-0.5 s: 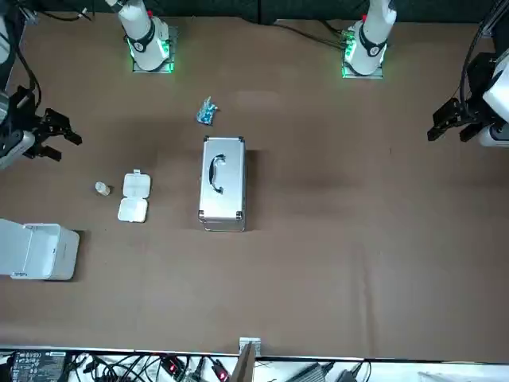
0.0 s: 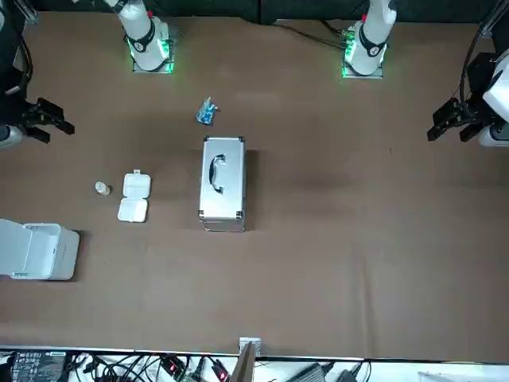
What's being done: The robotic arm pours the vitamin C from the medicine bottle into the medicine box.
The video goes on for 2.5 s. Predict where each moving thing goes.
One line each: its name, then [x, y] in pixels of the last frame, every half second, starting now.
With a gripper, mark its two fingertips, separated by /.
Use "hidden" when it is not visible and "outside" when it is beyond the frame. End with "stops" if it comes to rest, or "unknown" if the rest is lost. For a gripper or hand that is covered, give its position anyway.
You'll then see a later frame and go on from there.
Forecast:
left gripper: [73, 131]/[49, 140] [67, 128]/[39, 131] [65, 131]/[36, 132] [62, 135]/[31, 134] [57, 143]/[25, 142] [55, 148]/[22, 148]

